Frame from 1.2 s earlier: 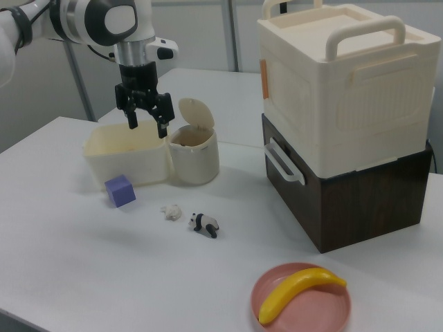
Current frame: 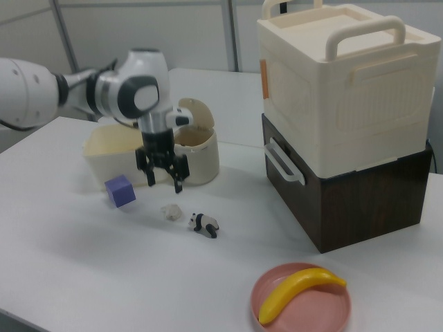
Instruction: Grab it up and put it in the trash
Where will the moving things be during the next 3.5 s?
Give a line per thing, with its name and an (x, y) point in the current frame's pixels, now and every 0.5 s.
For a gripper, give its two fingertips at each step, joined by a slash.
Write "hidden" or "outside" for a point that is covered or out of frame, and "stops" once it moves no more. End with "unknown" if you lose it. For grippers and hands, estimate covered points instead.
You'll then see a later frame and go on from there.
crumpled white paper ball: (172, 212) (171, 210) (168, 186) hidden hidden hidden hidden hidden
gripper: (180, 192)/(154, 186) (189, 221)/(167, 217) (176, 206)/(173, 206) (174, 139)/(172, 139) (198, 127)/(191, 122) (204, 128)/(186, 117) (181, 130)/(161, 123) (168, 138)/(143, 131)

